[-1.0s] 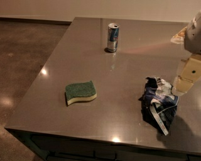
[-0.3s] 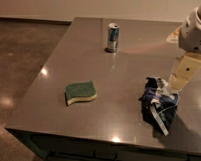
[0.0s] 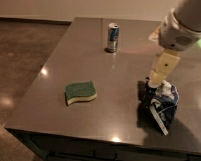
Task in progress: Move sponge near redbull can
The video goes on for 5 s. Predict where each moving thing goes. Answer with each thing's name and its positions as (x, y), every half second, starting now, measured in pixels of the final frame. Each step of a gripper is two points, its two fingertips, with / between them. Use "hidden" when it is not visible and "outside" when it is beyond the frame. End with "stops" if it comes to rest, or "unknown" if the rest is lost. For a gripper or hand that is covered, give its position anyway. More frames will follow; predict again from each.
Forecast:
green and yellow sponge: (81, 92) (81, 92) (81, 92) (81, 92) (81, 92) (81, 92) (81, 92) (83, 88) (89, 76) (97, 65) (105, 58)
robot gripper: (152, 86)/(149, 38) (131, 88)/(126, 43) (118, 94)/(112, 52) (110, 100)/(102, 60) (104, 104)/(96, 65) (98, 107)/(91, 71) (93, 105)/(87, 78) (92, 96)/(91, 79) (99, 84)/(97, 69) (106, 72)/(104, 59) (112, 65)/(111, 53)

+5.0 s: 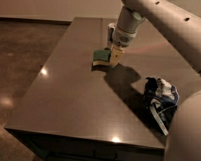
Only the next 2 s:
green and yellow sponge: (105, 58) (108, 56) (111, 55) (112, 55) (114, 56)
robot gripper: (112, 65)/(111, 53) (116, 62)/(114, 51) (118, 62)/(116, 51) (120, 63)/(119, 48) (121, 67)/(122, 39)

